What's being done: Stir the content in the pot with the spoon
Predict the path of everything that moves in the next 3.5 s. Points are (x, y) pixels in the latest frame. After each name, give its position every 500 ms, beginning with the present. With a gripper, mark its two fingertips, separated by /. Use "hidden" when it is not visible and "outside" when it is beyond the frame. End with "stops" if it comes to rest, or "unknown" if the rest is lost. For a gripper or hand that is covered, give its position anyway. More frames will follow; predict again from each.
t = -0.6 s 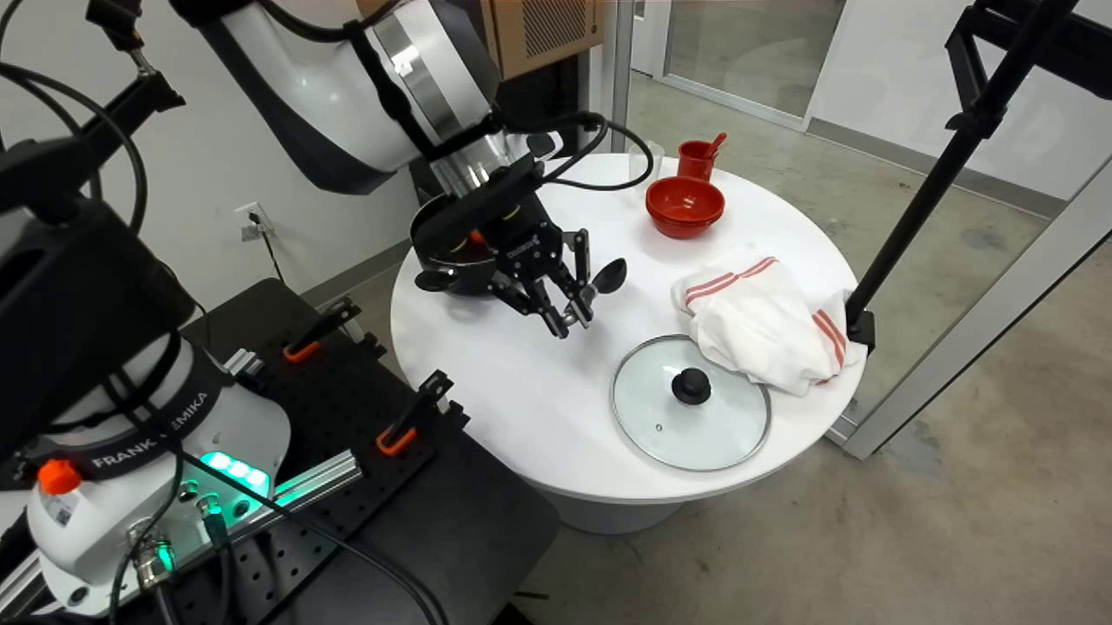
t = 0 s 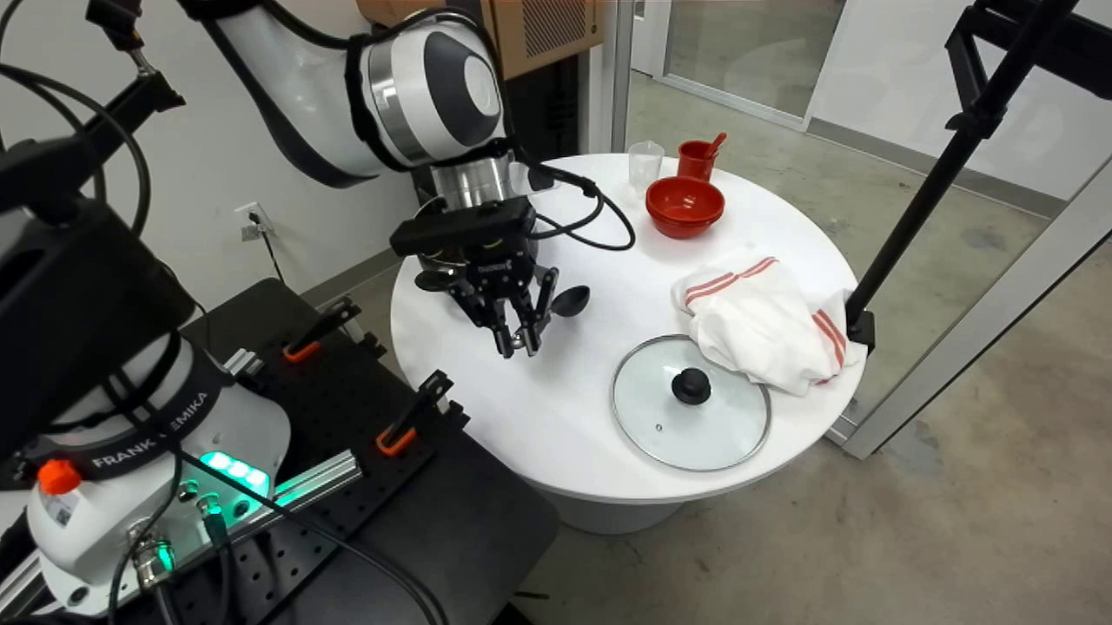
black cooking spoon: (549, 318) (568, 312) (587, 306) (587, 330) (580, 354) (596, 363) stops
gripper: (537, 351)/(516, 354) (526, 354)/(505, 353) (583, 344)/(563, 345) (582, 384)/(563, 383) (565, 416)/(547, 411) (607, 422)/(567, 415) (613, 386)/(558, 381) (611, 372)/(556, 368)

